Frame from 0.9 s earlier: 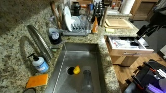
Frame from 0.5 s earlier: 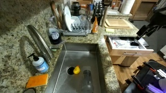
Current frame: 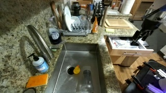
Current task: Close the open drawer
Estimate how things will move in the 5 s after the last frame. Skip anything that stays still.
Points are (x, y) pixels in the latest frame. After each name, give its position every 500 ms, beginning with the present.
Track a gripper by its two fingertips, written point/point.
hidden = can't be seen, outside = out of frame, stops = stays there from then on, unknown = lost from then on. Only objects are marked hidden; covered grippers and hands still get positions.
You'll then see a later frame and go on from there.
gripper: (142, 40)/(133, 43) (139, 42)/(130, 46) (139, 48)/(131, 51) (139, 54)/(131, 57) (140, 54)/(131, 58) (137, 56)/(128, 58) (137, 56)/(128, 58) (137, 55)/(128, 57) (136, 52)/(126, 52) (136, 52)/(126, 52) (136, 54)/(127, 52)

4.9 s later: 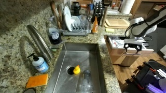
wooden drawer with metal handle: (128, 46) (128, 46) (127, 45) (126, 43) (125, 42) (125, 41) (124, 40) (123, 39) (122, 39) stops
gripper: (136, 53)/(127, 52) (136, 54)/(127, 52) (136, 52)/(128, 49) (137, 48)/(129, 45) (133, 47)/(126, 43) (134, 48)/(127, 45) (133, 44)/(128, 40) (130, 45)/(124, 41) (128, 45)/(122, 42) (127, 44)/(122, 41) (126, 48)/(120, 44)

